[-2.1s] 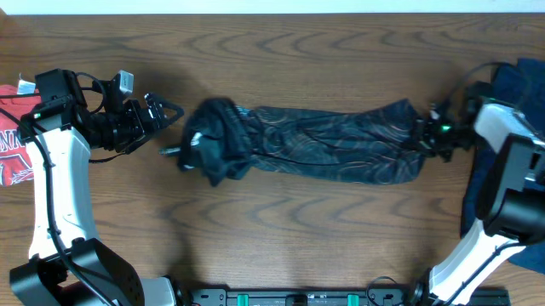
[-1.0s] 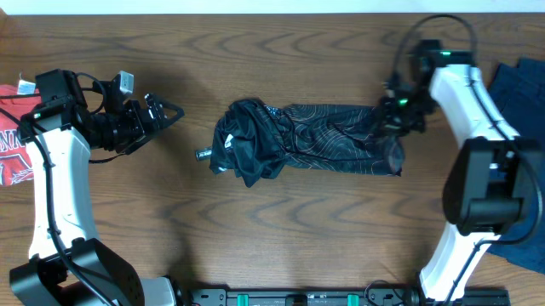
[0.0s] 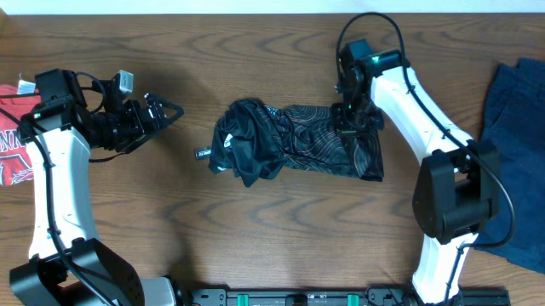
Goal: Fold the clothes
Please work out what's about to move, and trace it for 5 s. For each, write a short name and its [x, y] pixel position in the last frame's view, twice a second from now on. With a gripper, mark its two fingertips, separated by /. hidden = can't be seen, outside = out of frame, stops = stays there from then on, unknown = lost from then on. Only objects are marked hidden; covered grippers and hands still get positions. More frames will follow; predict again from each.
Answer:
black patterned shirt: [295, 140] [292, 141] [292, 144] [292, 144] [292, 144] [292, 144] [298, 144] [297, 143] [270, 138] [249, 133] [263, 130]
robot's left gripper: [159, 126]/[183, 111] [159, 125]/[183, 110] [159, 125]/[183, 110] [158, 127]/[183, 112] [197, 135]/[218, 122] [212, 137]/[231, 123] [238, 134]/[256, 124] [252, 134]/[253, 134] [209, 131]/[209, 130] [188, 133]/[189, 133] [229, 117]/[230, 117]
robot's right gripper: [345, 136]/[345, 136] [328, 141]/[329, 141] [308, 142]/[322, 141] [307, 119]/[333, 117] [353, 71]/[393, 70] [350, 73]/[388, 70] [350, 72]/[388, 69] [350, 74]/[387, 71] [349, 73]/[387, 70] [349, 69]/[385, 65] [348, 67]/[385, 64]

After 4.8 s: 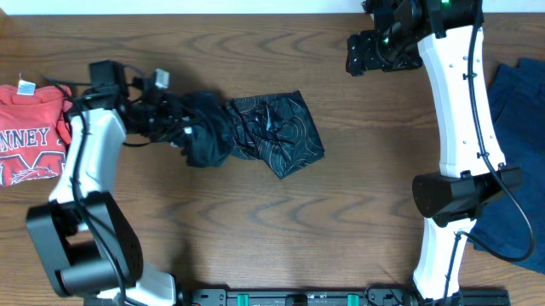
black patterned shirt: [254, 131] [278, 129] [289, 128] [300, 127] [305, 127] stops
robot's left gripper: [202, 115]/[202, 115] [272, 106]/[273, 106] [316, 105]/[318, 105] [315, 108]/[340, 103] [299, 103]/[300, 103] [299, 136]/[301, 136] [299, 121]/[303, 121] [300, 115]/[304, 115] [296, 93]/[305, 92] [234, 110]/[250, 105] [251, 117]/[271, 115]
robot's right gripper: [348, 67]/[385, 64] [349, 70]/[385, 67] [350, 74]/[386, 71] [350, 74]/[386, 71] [350, 74]/[386, 71] [349, 74]/[385, 71] [341, 77]/[376, 73] [334, 79]/[369, 75] [339, 78]/[372, 75] [331, 99]/[362, 96] [322, 103]/[339, 102]

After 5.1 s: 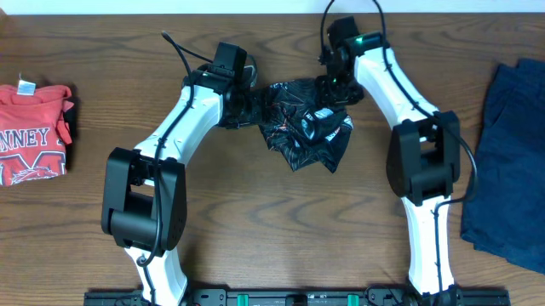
black patterned shirt: [306, 122] [305, 121] [308, 112] [312, 101] [312, 100] [312, 98] stops
robot's left gripper: [251, 117]/[271, 115] [250, 120]/[271, 118] [250, 122]/[270, 120] [249, 123]/[270, 121] [249, 124]/[270, 121] [248, 126]/[269, 124] [248, 128]/[269, 125] stops
robot's right gripper: [319, 105]/[335, 103] [315, 95]/[315, 95] [317, 56]/[317, 56] [318, 44]/[345, 44] [328, 82]/[348, 82] [328, 90]/[332, 90] [337, 48]/[337, 48] [328, 43]/[362, 50] [318, 84]/[340, 87] [318, 83]/[334, 88] [325, 78]/[331, 81]

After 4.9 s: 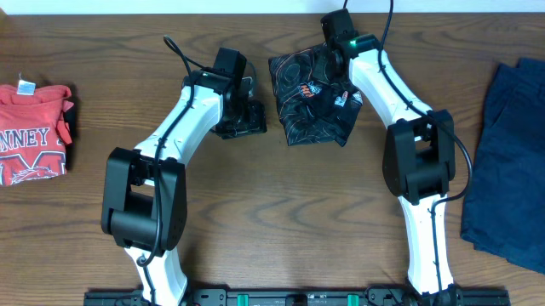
robot's right gripper: [327, 78]/[329, 79] [324, 86]/[333, 91] [328, 87]/[328, 87] [325, 82]/[338, 87] [325, 75]/[334, 78] [330, 80]/[330, 80] [341, 70]/[341, 70] [337, 98]/[337, 98] [326, 113]/[349, 117] [312, 100]/[342, 107] [331, 112]/[331, 112]

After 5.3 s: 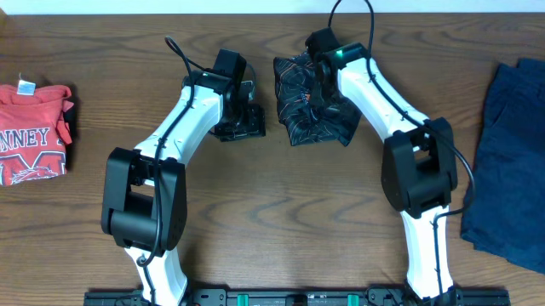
black patterned shirt: [318, 98] [318, 98] [321, 102] [324, 105] [329, 108] [328, 109] [329, 109] [330, 109] [331, 109] [334, 108] [337, 107]
robot's left gripper: [246, 134]/[267, 132] [246, 134]/[267, 132] [246, 136]/[267, 134] [246, 135]/[267, 133] [246, 135]/[267, 133] [246, 133]/[268, 131] [248, 130]/[269, 128] [256, 123]/[277, 121] [264, 119]/[284, 117] [280, 120]/[297, 118] [297, 104]/[311, 101]
robot's right gripper: [321, 104]/[344, 109] [331, 90]/[339, 92] [330, 97]/[330, 97] [340, 113]/[340, 113] [347, 110]/[347, 110] [325, 123]/[358, 127] [340, 92]/[364, 97] [337, 109]/[362, 115] [335, 101]/[367, 108] [347, 44]/[393, 54] [358, 40]/[408, 47]

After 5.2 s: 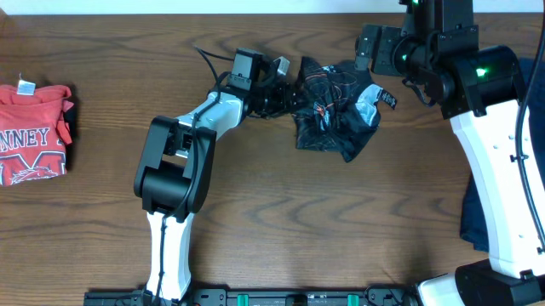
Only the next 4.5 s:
black patterned shirt: [338, 107] [339, 110] [341, 113] [296, 102] [279, 110] [271, 114] [276, 114] [280, 110] stops
robot's left gripper: [305, 102]/[311, 100] [310, 112]/[316, 110] [303, 124]/[304, 124] [256, 110]/[257, 110] [248, 127]/[248, 126] [235, 128]/[236, 128] [244, 130]/[261, 114] [243, 111]/[259, 98] [236, 106]/[255, 90] [188, 93]/[214, 79]
robot's right gripper: [357, 43]/[408, 49] [357, 45]/[408, 50] [358, 48]/[408, 54] [356, 46]/[406, 52] [333, 55]/[376, 60] [328, 52]/[370, 57] [326, 49]/[368, 53] [325, 48]/[368, 53] [325, 84]/[364, 90] [315, 108]/[351, 117]

